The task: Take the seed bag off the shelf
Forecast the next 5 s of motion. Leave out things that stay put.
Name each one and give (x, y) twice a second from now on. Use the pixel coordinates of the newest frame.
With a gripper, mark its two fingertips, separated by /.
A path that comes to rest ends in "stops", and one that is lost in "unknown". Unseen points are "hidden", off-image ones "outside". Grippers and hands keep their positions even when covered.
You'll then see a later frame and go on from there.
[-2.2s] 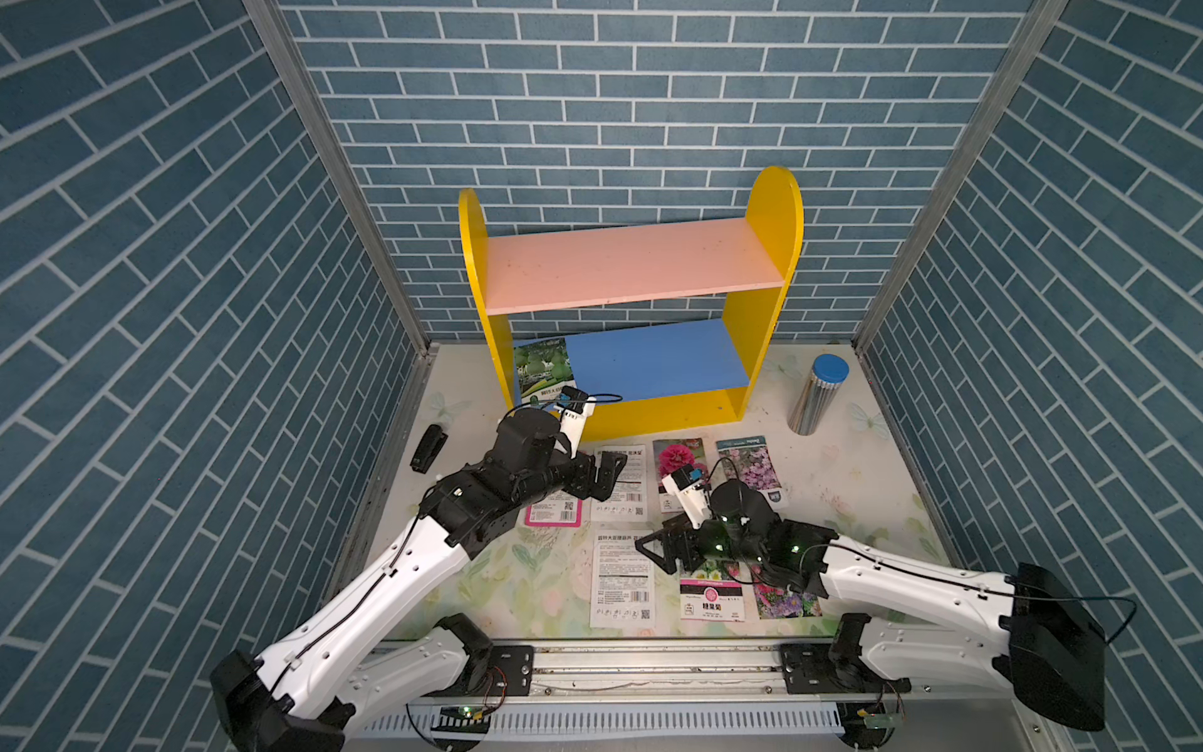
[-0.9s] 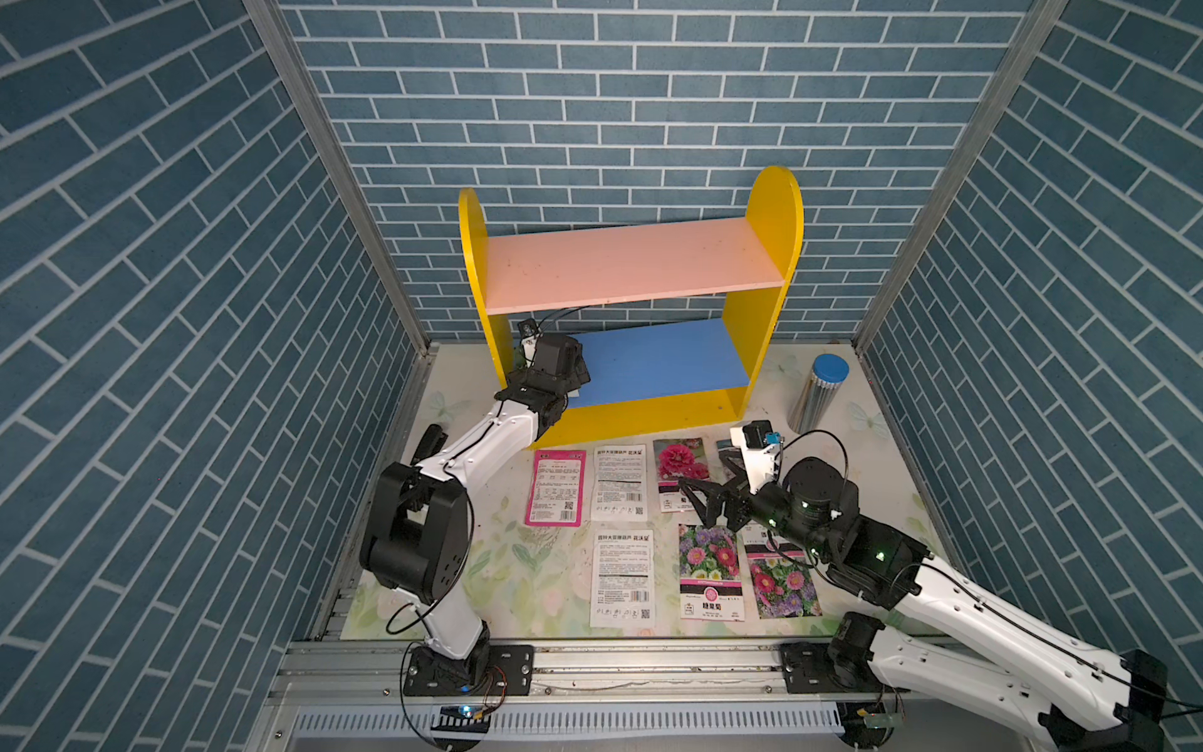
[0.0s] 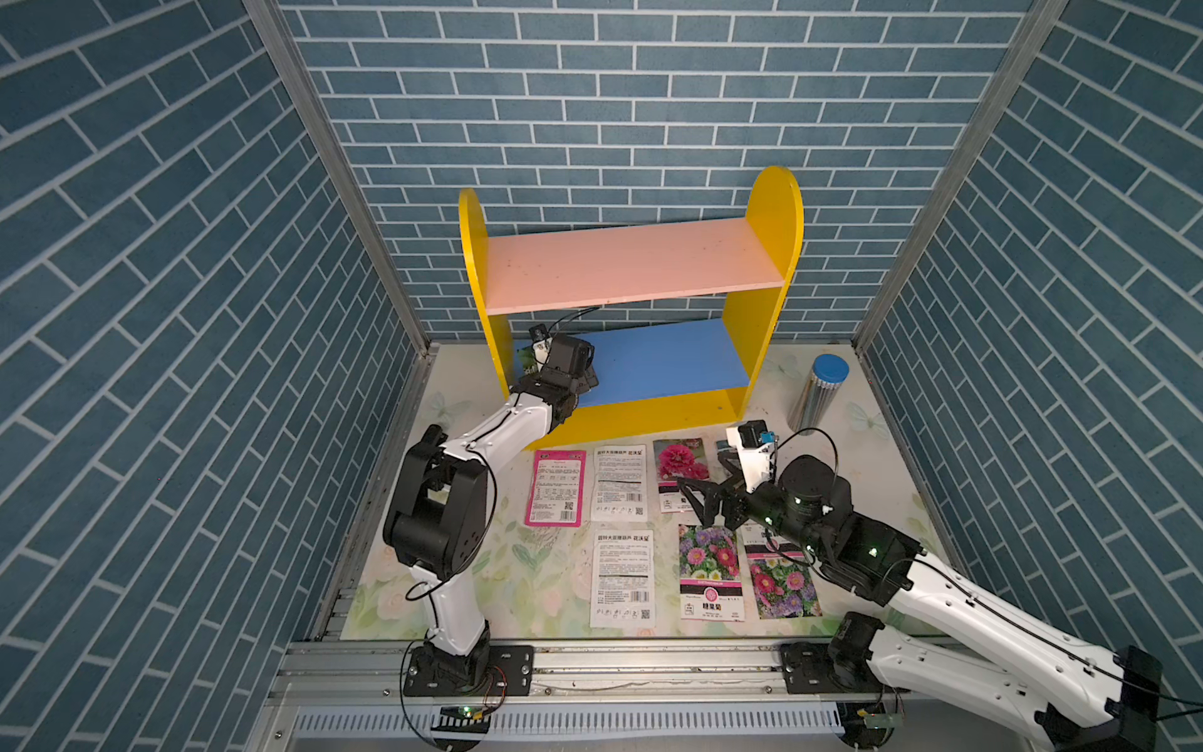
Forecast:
green seed bag: (553, 372) (575, 375) (590, 376) (592, 376) (592, 376) (593, 376) (595, 375) (602, 368) (608, 364) (669, 387) (690, 415)
robot's left gripper: (538, 382)/(580, 366) (573, 389)/(615, 373) (580, 398)/(622, 381) (573, 401)/(617, 385) (567, 416)/(602, 397) (578, 419)/(605, 400) (588, 409)/(608, 394) (596, 406)/(600, 403) (602, 397)/(603, 397) (650, 425)/(652, 426) (654, 460)/(655, 461)
robot's right gripper: (679, 480)/(718, 457) (687, 481)/(725, 458) (690, 481)/(729, 458) (693, 479)/(731, 456) (687, 478)/(724, 455) (687, 478)/(724, 456) (690, 476)/(728, 454) (693, 476)/(730, 454) (697, 473)/(732, 454) (713, 452)/(732, 439) (730, 444)/(734, 430)

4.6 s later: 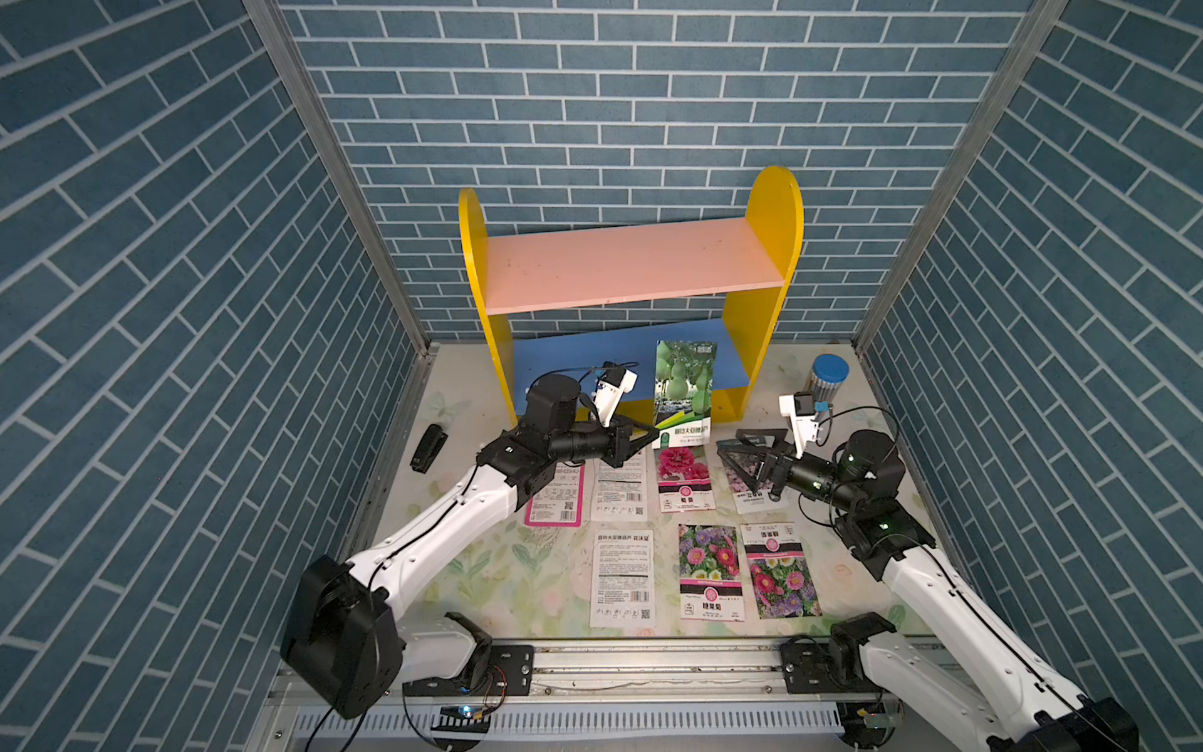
green seed bag: (684, 393) (692, 420) (701, 441) (706, 449) (694, 461) (637, 498) (582, 542) (549, 556) (553, 577) stops
robot's left gripper: (656, 433)/(658, 433) (655, 466)/(656, 467) (663, 479)/(664, 480) (663, 477)/(665, 479) (631, 462)/(659, 484) (573, 470)/(612, 493) (535, 513)/(578, 532) (531, 516)/(574, 534) (535, 511)/(577, 530) (538, 509)/(580, 527) (538, 496)/(585, 515)
robot's right gripper: (720, 448)/(737, 434) (729, 445)/(731, 431) (728, 446)/(727, 435) (724, 447)/(724, 446) (710, 459)/(710, 458) (652, 495)/(652, 494) (590, 537)/(591, 537) (557, 551)/(558, 550) (568, 572)/(569, 571) (565, 568)/(579, 565) (563, 557)/(592, 541)

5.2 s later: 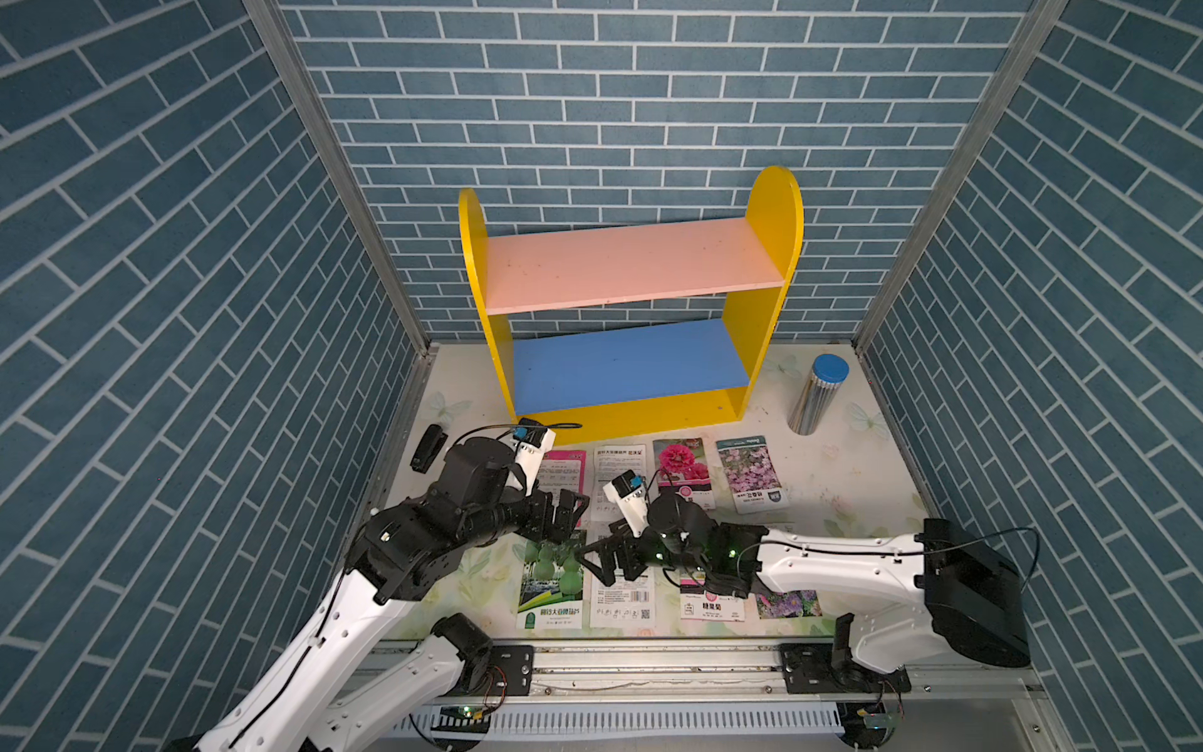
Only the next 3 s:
robot's left gripper: (540, 484)/(589, 502) (538, 446)/(590, 458) (522, 430)/(577, 434) (481, 434)/(533, 425) (469, 435)/(519, 425) stops
robot's right gripper: (577, 554)/(611, 529) (663, 500)/(704, 479) (738, 468)/(791, 458) (796, 456)/(850, 460) (806, 447)/(857, 451) (786, 450)/(832, 447) (784, 444)/(831, 440)

